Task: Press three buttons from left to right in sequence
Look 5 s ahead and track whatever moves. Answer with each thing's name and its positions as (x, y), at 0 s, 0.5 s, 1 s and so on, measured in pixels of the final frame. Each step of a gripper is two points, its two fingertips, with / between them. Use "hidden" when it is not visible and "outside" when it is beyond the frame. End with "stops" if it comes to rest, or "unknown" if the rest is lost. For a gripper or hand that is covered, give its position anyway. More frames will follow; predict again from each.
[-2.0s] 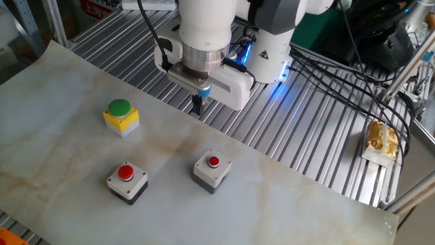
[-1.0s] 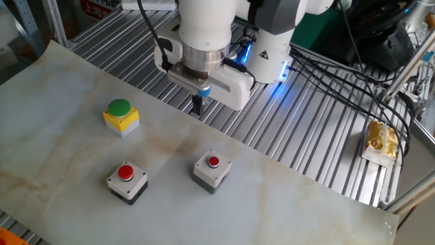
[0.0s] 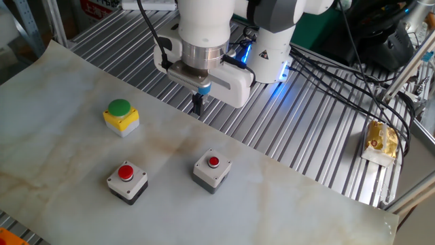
gripper: (198, 113)/(198, 113) (198, 113)/(198, 113) (198, 113)/(198, 113) (196, 113)/(196, 113) (190, 112)/(190, 112) (183, 112)/(183, 112) (182, 115)/(182, 115) stops

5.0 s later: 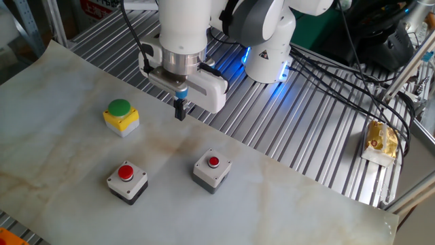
gripper: (180, 118)/(180, 118) (180, 118)/(180, 118) (180, 118)/(180, 118) (180, 118)/(180, 118) (180, 118)/(180, 118) (182, 117)/(182, 117) (177, 116)/(177, 116) (165, 109)/(165, 109) (154, 106)/(154, 106) (143, 100)/(143, 100) (132, 96)/(132, 96)

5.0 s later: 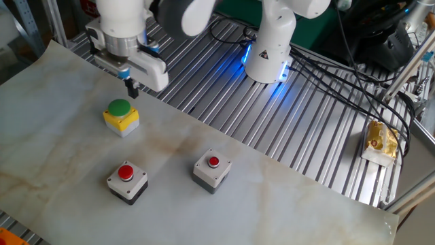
gripper: (132, 96)/(132, 96) (128, 93)/(128, 93) (124, 92)/(124, 92) (121, 92)/(121, 92) (120, 95)/(120, 95) (118, 98)/(118, 98) (118, 101)/(118, 101) (118, 102)/(118, 102) stops

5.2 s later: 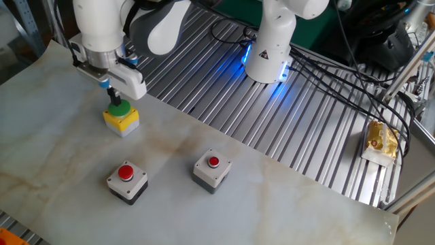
gripper: (117, 104)/(117, 104) (119, 106)/(119, 106) (119, 106)/(119, 106) (119, 108)/(119, 108) (117, 109)/(117, 109) (119, 105)/(119, 105) (120, 101)/(120, 101) (129, 107)/(129, 107) (136, 111)/(136, 111) (144, 116)/(144, 116) (151, 124)/(151, 124)

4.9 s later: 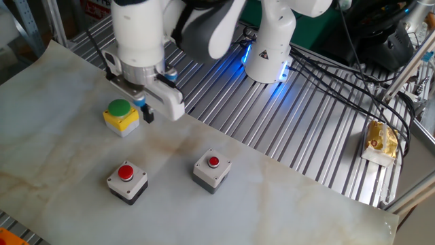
gripper: (150, 122)/(150, 122) (148, 127)/(148, 127) (146, 132)/(146, 132) (146, 136)/(146, 136) (144, 140)/(144, 140) (145, 143)/(145, 143) stops

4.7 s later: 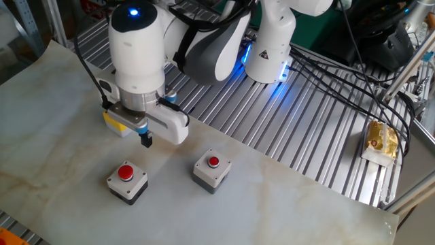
gripper: (147, 145)/(147, 145) (147, 144)/(147, 144) (147, 144)/(147, 144) (143, 149)/(143, 149) (137, 153)/(137, 153) (134, 157)/(134, 157) (129, 162)/(129, 162) (129, 164)/(129, 164) (124, 167)/(124, 167) stops

